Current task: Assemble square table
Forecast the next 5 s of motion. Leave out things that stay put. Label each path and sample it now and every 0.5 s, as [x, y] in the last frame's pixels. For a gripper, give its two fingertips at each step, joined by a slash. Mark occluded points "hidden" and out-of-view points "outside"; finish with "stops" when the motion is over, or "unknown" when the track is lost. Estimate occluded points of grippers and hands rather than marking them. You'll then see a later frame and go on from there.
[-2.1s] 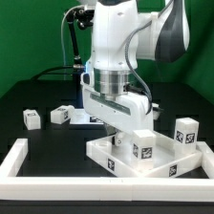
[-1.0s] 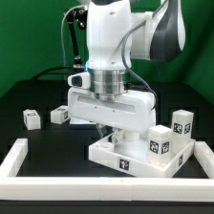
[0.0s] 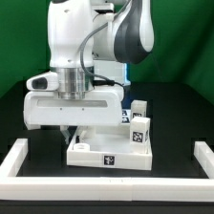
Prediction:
white square tabletop: [110, 146] [125, 147] [132, 147] [121, 147] [141, 151] [157, 154] [164, 157] [167, 159] stops
gripper: [73, 145]/[75, 145] [91, 152]/[94, 152] [111, 157]/[113, 156] [118, 160]/[119, 159] [160, 168]/[159, 167] [160, 167]/[159, 166] [178, 172]/[177, 171] [176, 173]/[174, 171] [179, 177]/[171, 168] [177, 176]/[169, 167] [125, 116]/[123, 112]

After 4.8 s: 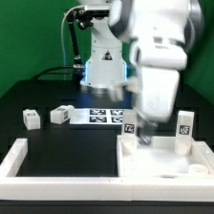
gripper: [146, 145]/[141, 137] [116, 113]/[121, 110] [75, 105]/[94, 103] [56, 99]/[87, 100] [26, 97]/[60, 98] [20, 97]/[48, 98] [41, 97]/[66, 97] [43, 99]/[66, 99] [43, 102]/[65, 103] [47, 112]/[68, 113] [49, 112]/[70, 114]

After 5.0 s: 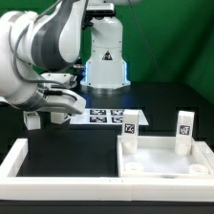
white table leg: [62, 114] [63, 115] [63, 115] [66, 101] [70, 96] [82, 76] [94, 68] [139, 59] [160, 71] [209, 110] [206, 120]
gripper: [49, 112]/[70, 114] [56, 113]/[68, 114] [57, 113]/[67, 114] [57, 106]/[67, 106] [64, 94]/[74, 94] [75, 73]/[88, 72] [87, 65]/[101, 63] [136, 52]/[154, 51] [148, 60]/[166, 59] [199, 98]/outside [200, 110]/outside

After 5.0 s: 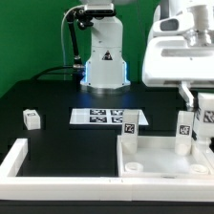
white table leg: [206, 120] [205, 128] [204, 135] [198, 135] [193, 135] [200, 143] [204, 149] [205, 150] stops
gripper: [200, 110]/outside [200, 116]/outside [206, 125]/outside [192, 120]/[208, 121] [184, 125]/[201, 124] [193, 133]/[208, 131] [195, 140]/[211, 139] [193, 142]/[212, 140] [185, 143]/outside stops

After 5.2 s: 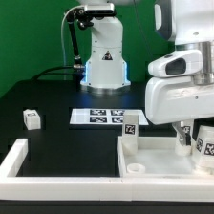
white table leg: [206, 150] [206, 150] [203, 150] [202, 151] [203, 151] [204, 152] [204, 152] [203, 152] [202, 152] [203, 152] [204, 153]
gripper: [190, 144]/outside [188, 146]/outside [194, 144]/[212, 143] [198, 144]/[212, 147] [203, 145]/outside [193, 140]/outside [189, 143]/outside [198, 142]/outside [198, 140]/outside [207, 141]/outside [191, 140]/outside

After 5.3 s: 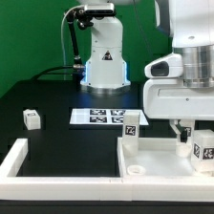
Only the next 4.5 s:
white table leg: [204, 153] [203, 153] [201, 152] [200, 152] [204, 154] [205, 154] [203, 154] [201, 154] [202, 155] [204, 155]
gripper: [186, 143]/outside [187, 148]/outside [197, 146]/outside [196, 144]/[209, 148] [198, 143]/[212, 149] [184, 146]/outside [182, 148]/outside [193, 146]/[211, 147] [199, 145]/[209, 151] [193, 142]/outside

